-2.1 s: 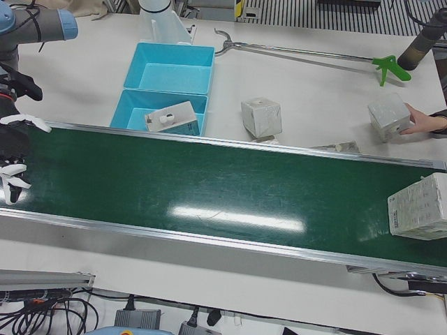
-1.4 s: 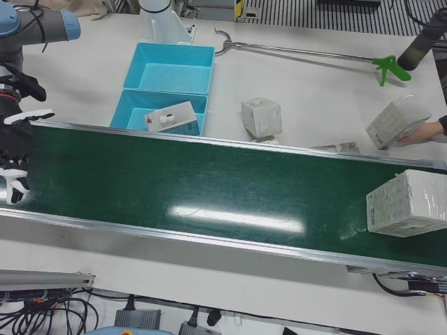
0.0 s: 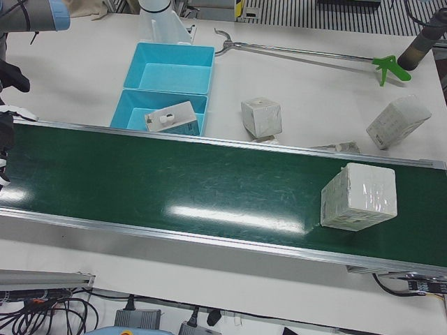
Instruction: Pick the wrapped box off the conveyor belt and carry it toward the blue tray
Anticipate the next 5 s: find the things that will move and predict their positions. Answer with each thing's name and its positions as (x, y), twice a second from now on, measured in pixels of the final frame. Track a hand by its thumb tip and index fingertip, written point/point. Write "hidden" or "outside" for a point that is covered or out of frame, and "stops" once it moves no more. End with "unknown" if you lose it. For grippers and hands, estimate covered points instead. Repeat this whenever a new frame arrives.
large plastic-wrapped white box: (358, 197) (340, 195) (322, 193) (305, 190) (287, 188) (268, 186) (249, 184) (231, 182) (212, 180) (194, 178) (177, 176)
left robot hand: (37, 119)/(9, 183) (43, 110)/(16, 191) (49, 108)/(21, 195) (55, 112)/(27, 195) (58, 114)/(30, 195) (56, 115)/(28, 195) (54, 115)/(27, 196) (54, 116)/(27, 194) (55, 118)/(27, 189) (55, 120)/(28, 183) (56, 121)/(29, 182)

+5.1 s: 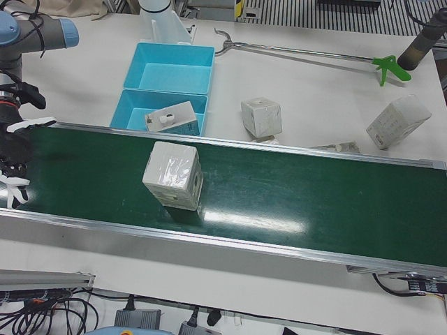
large plastic-wrapped white box: (173, 175) (157, 173) (140, 172) (124, 170) (107, 168) (91, 166) (76, 164) (61, 162) (48, 158) (38, 152) (36, 140)
left robot hand: (56, 121)/(29, 182) (54, 123)/(27, 183) (53, 125)/(25, 184) (52, 126)/(24, 185) (52, 126)/(24, 185) (52, 127)/(24, 186) (53, 128)/(25, 186) (54, 129)/(25, 187) (52, 128)/(27, 184) (49, 125)/(29, 177) (51, 116)/(38, 163)

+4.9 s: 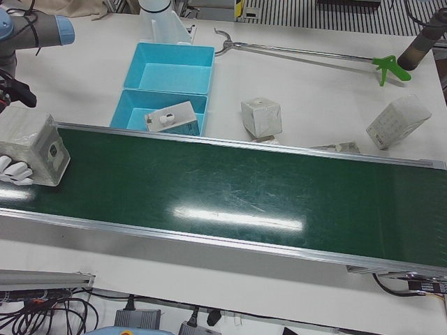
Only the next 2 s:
large plastic-wrapped white box: (30, 147) (61, 112) (92, 77) (128, 78) (167, 104)
left robot hand: (46, 122)/(31, 172) (73, 92)/(63, 130) (100, 62)/(94, 87) (115, 48)/(110, 73) (122, 45)/(115, 78)

